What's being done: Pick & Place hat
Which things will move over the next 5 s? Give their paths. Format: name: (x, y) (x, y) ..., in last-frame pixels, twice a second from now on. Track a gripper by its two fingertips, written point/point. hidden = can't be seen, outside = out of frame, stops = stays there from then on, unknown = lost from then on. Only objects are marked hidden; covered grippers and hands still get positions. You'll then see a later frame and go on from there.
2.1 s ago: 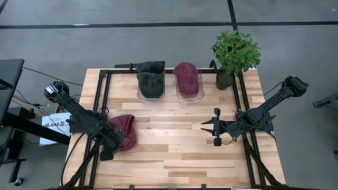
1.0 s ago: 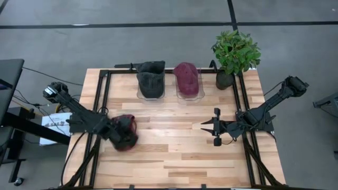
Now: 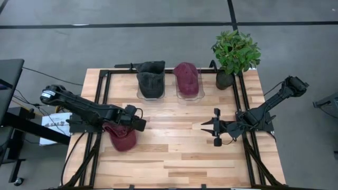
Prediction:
maroon baseball cap: (121, 132) (121, 132) (121, 132) (121, 132) (127, 131) (134, 130) (150, 132) (163, 136) (166, 144) (165, 149) (166, 150)
robot's left gripper: (137, 122)/(140, 123) (137, 123)/(142, 124) (136, 124)/(140, 124) (129, 120)/(133, 120) (131, 120)/(135, 121) (147, 125)/(147, 125) (163, 126)/(163, 127) (172, 133)/(172, 134) (169, 144)/(169, 145) (166, 152)/(166, 153) (165, 154)/(165, 155)
robot's right gripper: (201, 129)/(201, 125) (203, 134)/(203, 130) (205, 136)/(204, 132) (205, 137)/(204, 132) (205, 137)/(204, 133) (205, 137)/(204, 133) (205, 137)/(204, 133) (203, 137)/(203, 133) (193, 140)/(192, 136) (183, 140)/(182, 136) (178, 148)/(174, 141)

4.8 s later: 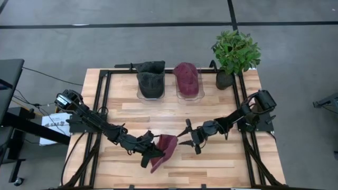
maroon baseball cap: (164, 151) (170, 148) (175, 144) (179, 142) (182, 142) (184, 143) (184, 144) (184, 132) (186, 132) (186, 135) (190, 136)
robot's left gripper: (165, 154)/(165, 155) (165, 154)/(165, 155) (166, 152)/(166, 152) (170, 136)/(170, 141) (174, 119)/(174, 125) (176, 120)/(176, 124) (175, 122)/(175, 126) (176, 132)/(175, 136) (175, 139)/(174, 143) stops
robot's right gripper: (179, 144)/(177, 138) (179, 154)/(176, 150) (182, 155)/(181, 154) (194, 141)/(194, 141) (194, 135)/(194, 135) (186, 139)/(186, 139) (189, 141)/(189, 141) (191, 127)/(191, 127) (194, 125)/(194, 125) (197, 130)/(197, 130) (198, 133)/(198, 133)

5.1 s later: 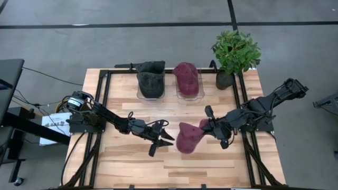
maroon baseball cap: (191, 137) (190, 134) (191, 131) (190, 131) (187, 130) (180, 130) (182, 135) (181, 149) (181, 153) stops
robot's left gripper: (174, 141)/(173, 145) (176, 138)/(175, 142) (177, 135)/(176, 139) (177, 135)/(176, 139) (177, 135)/(176, 138) (177, 135)/(177, 137) (174, 145)/(174, 145) (170, 157)/(169, 157) stops
robot's right gripper: (198, 133)/(198, 133) (194, 127)/(194, 127) (194, 128)/(194, 128) (195, 130)/(194, 130) (192, 125)/(192, 125) (186, 126)/(186, 125) (190, 128)/(189, 125) (197, 143)/(193, 135) (199, 150)/(194, 143) (197, 168)/(191, 162) (183, 148)/(181, 144)

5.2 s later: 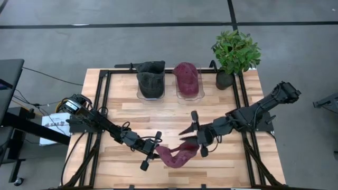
maroon baseball cap: (178, 154) (178, 154) (178, 154) (178, 154) (178, 154) (178, 154) (178, 154) (178, 154) (179, 154) (179, 151) (180, 136)
robot's left gripper: (169, 158)/(169, 159) (169, 159)/(168, 159) (169, 157)/(169, 158) (169, 158)/(169, 158) (169, 158)/(169, 158) (169, 158)/(169, 158) (169, 158)/(169, 158) (169, 158)/(169, 158) (169, 158)/(169, 158) (171, 154)/(170, 156) (172, 146)/(171, 153)
robot's right gripper: (180, 140)/(179, 136) (178, 115)/(178, 115) (167, 111)/(167, 111) (171, 131)/(171, 131) (171, 138)/(171, 138) (172, 134)/(172, 134) (187, 156)/(184, 149) (188, 168)/(184, 159) (186, 174)/(183, 168) (182, 164)/(182, 163) (185, 136)/(185, 136)

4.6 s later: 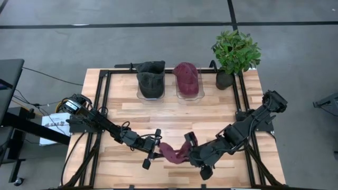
maroon baseball cap: (179, 150) (181, 133) (184, 108) (187, 84) (190, 78) (189, 83) (188, 84) stops
robot's left gripper: (171, 153)/(170, 157) (172, 143)/(171, 151) (172, 136)/(172, 142) (172, 136)/(172, 142) (172, 135)/(173, 141) (172, 134)/(173, 141) (172, 134)/(173, 140) (172, 134)/(173, 140) (172, 134)/(173, 140) (173, 140)/(172, 147) (176, 144)/(175, 151)
robot's right gripper: (182, 160)/(182, 160) (186, 128)/(186, 128) (190, 92)/(190, 92) (190, 65)/(190, 65) (187, 79)/(187, 79) (186, 91)/(186, 90) (184, 86)/(184, 86) (186, 84)/(186, 83) (188, 79)/(189, 73) (189, 75)/(191, 68) (201, 114)/(200, 106)

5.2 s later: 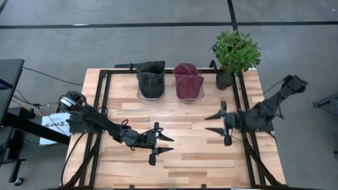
robot's left gripper: (174, 142)/(174, 149) (163, 126)/(163, 133) (147, 116)/(146, 122) (141, 116)/(141, 122) (141, 116)/(141, 122) (141, 116)/(141, 122) (141, 116)/(141, 122) (141, 110)/(141, 115) (140, 110)/(141, 115) (141, 113)/(141, 119) (141, 113)/(141, 118)
robot's right gripper: (205, 127)/(204, 119) (213, 141)/(212, 133) (214, 148)/(212, 140) (216, 144)/(212, 137) (216, 132)/(214, 125) (215, 127)/(214, 120) stops

